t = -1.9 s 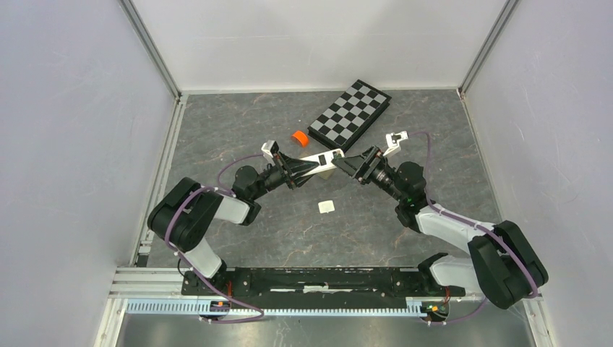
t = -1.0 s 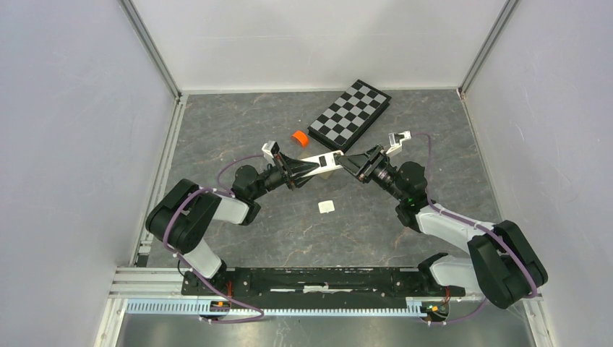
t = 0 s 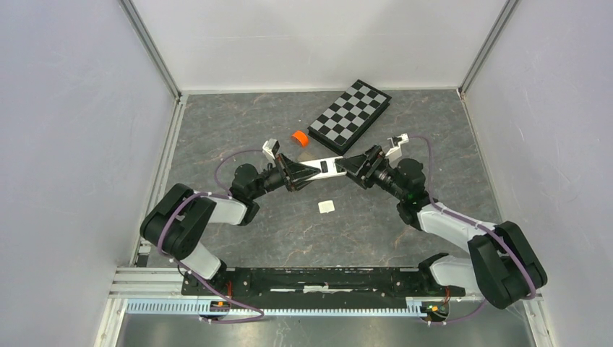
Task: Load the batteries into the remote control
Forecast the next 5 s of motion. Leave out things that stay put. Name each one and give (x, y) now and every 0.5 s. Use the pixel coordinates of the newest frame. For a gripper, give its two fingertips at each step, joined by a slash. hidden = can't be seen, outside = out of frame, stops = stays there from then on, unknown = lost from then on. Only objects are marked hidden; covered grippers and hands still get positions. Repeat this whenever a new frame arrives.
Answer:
white and red remote control: (321, 169) (323, 171) (320, 171) (312, 172) (294, 179) (278, 188) (269, 190) stops
white battery cover: (327, 206) (327, 206) (327, 206) (327, 206) (327, 206) (327, 206) hidden hidden (340, 193) stops
robot's left gripper: (321, 172)/(320, 170) (321, 175)/(321, 173) (320, 175)/(320, 174) (313, 176)/(313, 175) (292, 182)/(293, 181) (277, 192)/(279, 190) (265, 195)/(268, 193) stops
robot's right gripper: (336, 161)/(343, 170) (339, 163)/(345, 166) (341, 167)/(343, 167) (342, 160)/(354, 158) (326, 184)/(341, 179) (319, 198)/(332, 199) (304, 214)/(310, 214) (314, 213)/(318, 212) (341, 198)/(346, 198) (335, 186)/(345, 185) (337, 189)/(344, 189)

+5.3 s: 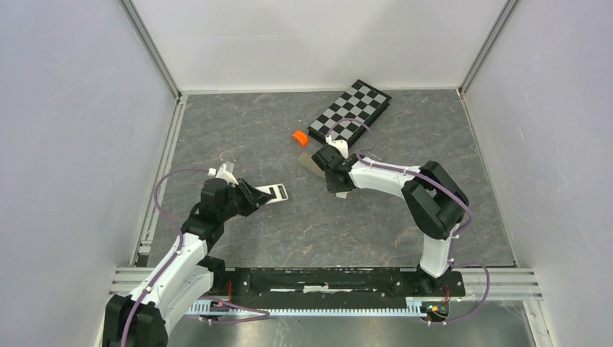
white and red remote control: (269, 194) (270, 193) (277, 187) (290, 177) (293, 171) stops
white battery cover: (341, 193) (343, 193) (338, 186) (320, 157) (308, 160) (310, 164) stops
robot's left gripper: (268, 197)/(270, 196) (268, 197)/(270, 196) (275, 191)/(277, 190) (289, 180)/(289, 179) (291, 175)/(291, 174) stops
robot's right gripper: (335, 188)/(342, 187) (339, 189)/(339, 189) (337, 181)/(337, 181) (317, 157)/(317, 157) (309, 159)/(309, 159) (310, 166)/(310, 166) (313, 163)/(313, 163) (318, 160)/(318, 160) (319, 160)/(319, 160) (320, 165)/(320, 165) (324, 166)/(329, 170)

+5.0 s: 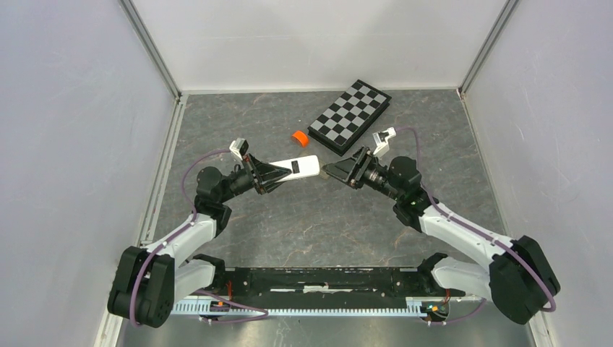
white and red remote control: (294, 169) (296, 172) (295, 172) (293, 167) (295, 170) (296, 175) (294, 175) (303, 167) (307, 173) (302, 191) (300, 196)
robot's left gripper: (292, 173)/(291, 170) (293, 176)/(292, 174) (293, 175)/(292, 174) (292, 171)/(291, 169) (295, 177)/(295, 176) (294, 180)/(294, 181) (293, 180)/(292, 181) (278, 171)/(288, 174) (225, 181)/(246, 169) (216, 181)/(239, 169) (229, 176)/(253, 168)
robot's right gripper: (323, 167)/(327, 170) (318, 164)/(326, 168) (317, 164)/(317, 165) (311, 158)/(312, 158) (312, 167)/(316, 165) (314, 183)/(317, 172) (306, 180)/(306, 178) (307, 169)/(309, 167) (313, 176)/(315, 174) (304, 191)/(304, 189) (302, 211)/(303, 198)

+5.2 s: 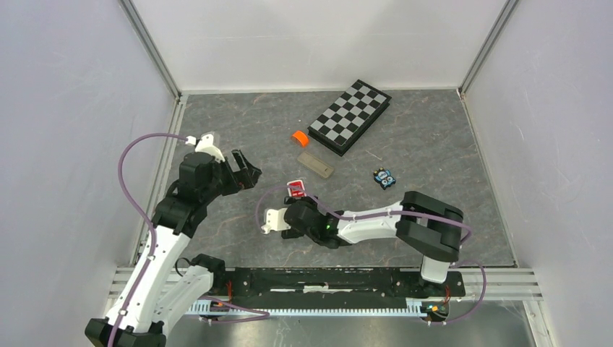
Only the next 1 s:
robot's left gripper: (235, 177)/(259, 170) (224, 172)/(249, 169) (192, 171)/(222, 169)
robot's right gripper: (300, 219)/(302, 199) (327, 207)/(344, 183) (413, 161)/(448, 163)

